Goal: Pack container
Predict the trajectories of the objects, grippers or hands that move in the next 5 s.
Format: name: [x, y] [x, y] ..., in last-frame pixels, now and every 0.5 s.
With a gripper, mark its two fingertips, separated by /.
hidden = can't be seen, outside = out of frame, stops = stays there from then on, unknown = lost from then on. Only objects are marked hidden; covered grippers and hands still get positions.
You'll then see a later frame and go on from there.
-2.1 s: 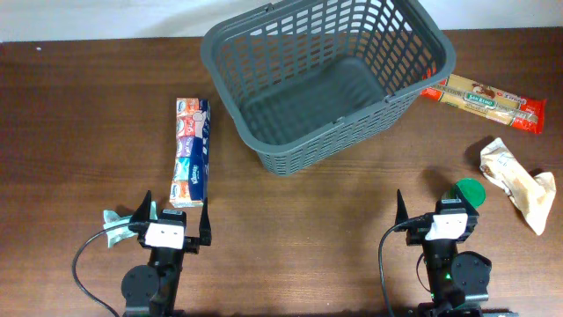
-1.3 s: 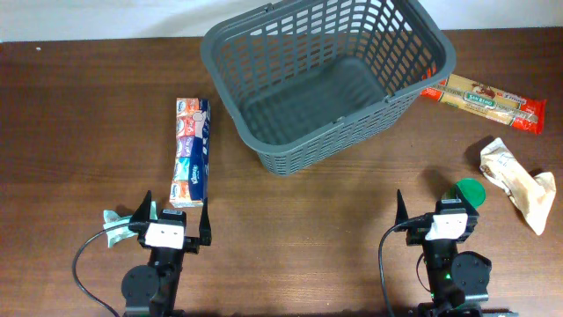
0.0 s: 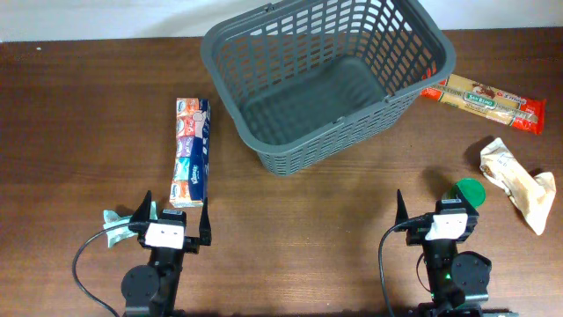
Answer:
robot's left gripper: [154, 193]/[203, 198] [154, 193]/[203, 198] [154, 193]/[202, 198] [178, 187]/[224, 204] [195, 189]/[238, 217] [206, 187]/[246, 228] [178, 156]/[228, 184] [194, 162]/[241, 189] [303, 182]/[350, 222] [299, 164]/[349, 198] [304, 167]/[352, 202]
robot's right gripper: [404, 191]/[453, 188] [404, 191]/[453, 188] [404, 191]/[453, 188] [409, 182]/[461, 179] [411, 178]/[469, 165] [430, 171]/[499, 149] [441, 141]/[510, 114] [440, 99]/[507, 82] [427, 60]/[489, 47] [423, 45]/[479, 33] [410, 44]/[456, 22]

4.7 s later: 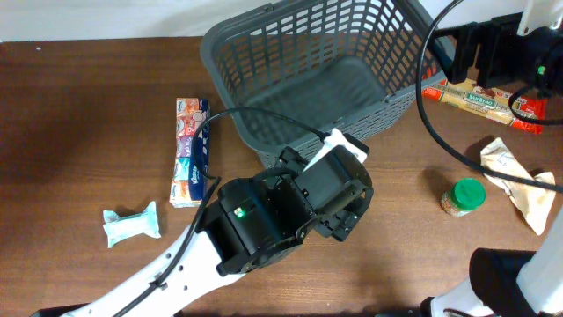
grey plastic basket: [327, 79] [327, 79] [327, 79] [327, 79] [327, 79] [327, 79] [328, 79] [329, 78] [332, 74] [334, 69] [335, 67]
robot's left gripper: [302, 165]/[351, 199] [304, 167]/[353, 202] [308, 171]/[356, 207] [308, 172]/[356, 208] [336, 191]/[337, 192] [337, 182]/[337, 182] [324, 165]/[324, 165] [329, 161]/[329, 161] [318, 153]/[318, 153] [295, 138]/[295, 138] [284, 134]/[284, 134]
robot's right gripper: [429, 39]/[485, 25] [404, 41]/[448, 19] [385, 56]/[419, 45] [365, 63]/[401, 46] [374, 78]/[398, 67] [389, 73]/[389, 73] [402, 75]/[402, 75] [406, 79]/[406, 79] [407, 82]/[407, 82] [405, 85]/[405, 85] [400, 90]/[400, 90]

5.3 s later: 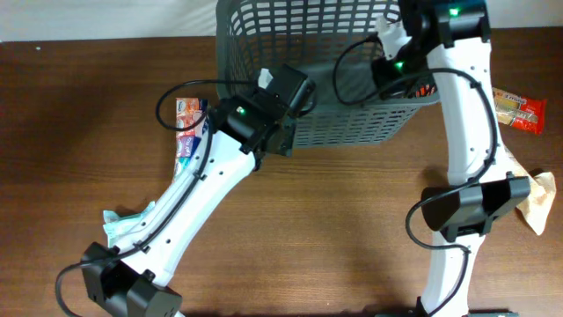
robot's left gripper: [263, 131]/[263, 131] [249, 129]/[275, 134] [237, 123]/[286, 132] [145, 107]/[215, 103] [76, 128]/[151, 113] [40, 140]/[113, 117] [63, 141]/[132, 126] [65, 142]/[134, 128] [48, 136]/[119, 119] [15, 148]/[85, 123] [10, 150]/[81, 124]
robot's right gripper: [383, 93]/[383, 93] [371, 93]/[388, 88] [349, 69]/[390, 56] [408, 48]/[470, 25] [560, 35]/outside [516, 56]/outside [498, 46]/[553, 60] [515, 83]/outside [544, 76]/outside [528, 134]/outside [494, 159]/[542, 187]

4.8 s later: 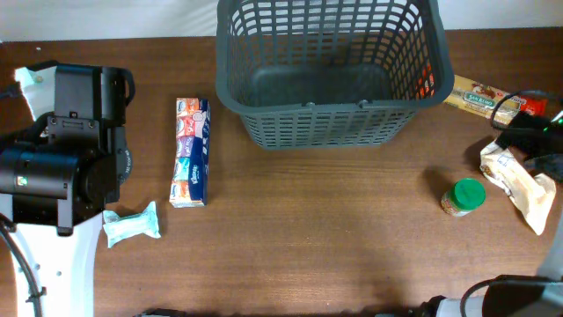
robot's right gripper: [507, 148]/[557, 178] [475, 171]/[519, 197] [461, 188]/[502, 213] [452, 193]/[491, 217] [448, 194]/[486, 218] [438, 194]/[475, 217] [438, 192]/[475, 215] [441, 191]/[479, 214] [441, 189]/[479, 212] [439, 193]/[477, 215] [439, 195]/[475, 217]

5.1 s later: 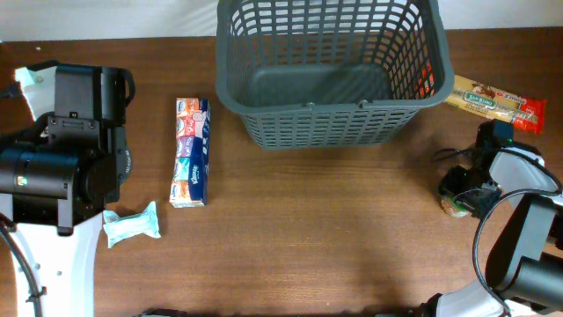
small jar with green lid: [462, 198] [465, 195] hidden hidden hidden [358, 82] [358, 89] hidden hidden [360, 95] [360, 95]
robot's right gripper: [444, 198]/[469, 213] [446, 201]/[470, 215] [515, 101]/[545, 119] outside [341, 15]/[368, 18] [347, 66]/[373, 67] [346, 90]/[371, 91] [346, 107]/[370, 108] [342, 108]/[374, 108] [343, 79]/[384, 79] [474, 7]/[537, 20]

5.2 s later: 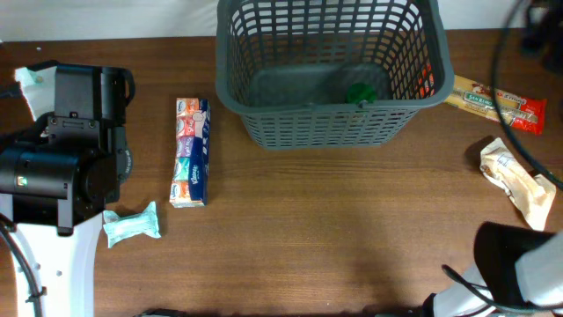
beige food pouch: [519, 184] [519, 184] [519, 184] [519, 184] [517, 184] [515, 183] [512, 185] [510, 187] hidden hidden [384, 55]
robot's right gripper: [539, 10]/outside outside [542, 151]/[541, 193] [515, 158]/[514, 194] [520, 160]/[520, 196] [511, 169]/[513, 203] [508, 185]/[509, 197] [532, 155]/[532, 155] outside outside [383, 48]/[383, 48]

